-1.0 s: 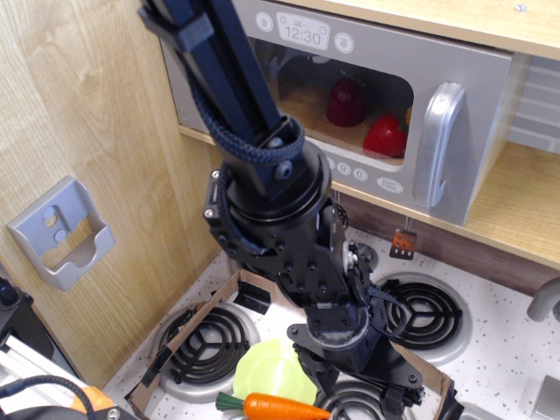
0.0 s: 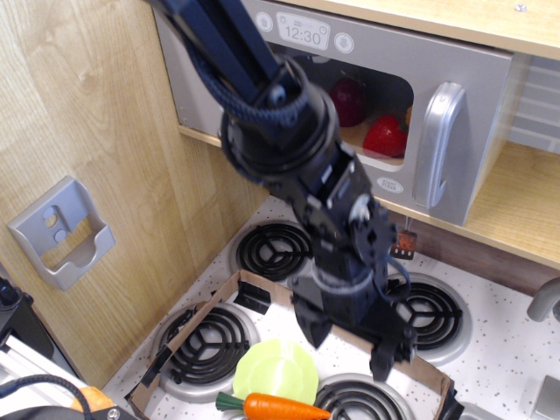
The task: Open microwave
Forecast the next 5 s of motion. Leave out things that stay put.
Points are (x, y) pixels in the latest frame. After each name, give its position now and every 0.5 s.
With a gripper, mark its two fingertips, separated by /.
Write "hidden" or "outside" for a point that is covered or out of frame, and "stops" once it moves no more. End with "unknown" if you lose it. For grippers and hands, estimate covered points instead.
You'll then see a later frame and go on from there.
gray microwave door: (331, 99) (331, 99) (331, 99) (331, 99) (331, 99) (331, 99) (331, 99) (329, 101) (320, 114) stops
black robot gripper: (316, 346)/(380, 380) (322, 312)/(387, 346) (332, 256)/(401, 291) (354, 211)/(428, 245) (374, 165)/(448, 199) (384, 155)/(454, 187) (399, 144)/(455, 168) (403, 155)/(438, 168) (381, 185)/(419, 197) (382, 296)/(468, 327) (470, 352)/(553, 389)

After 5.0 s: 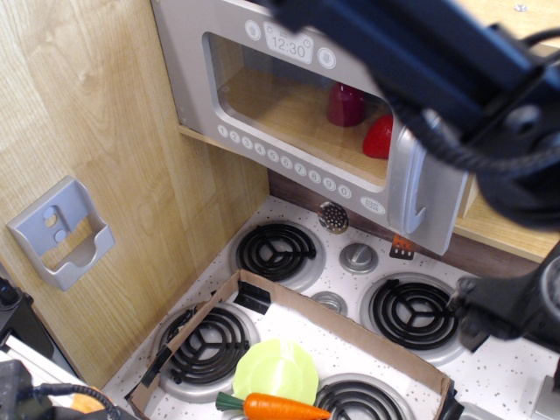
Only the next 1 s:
black robot gripper: (470, 352)/(553, 389) (495, 285)/(558, 321) (506, 221)/(558, 255)

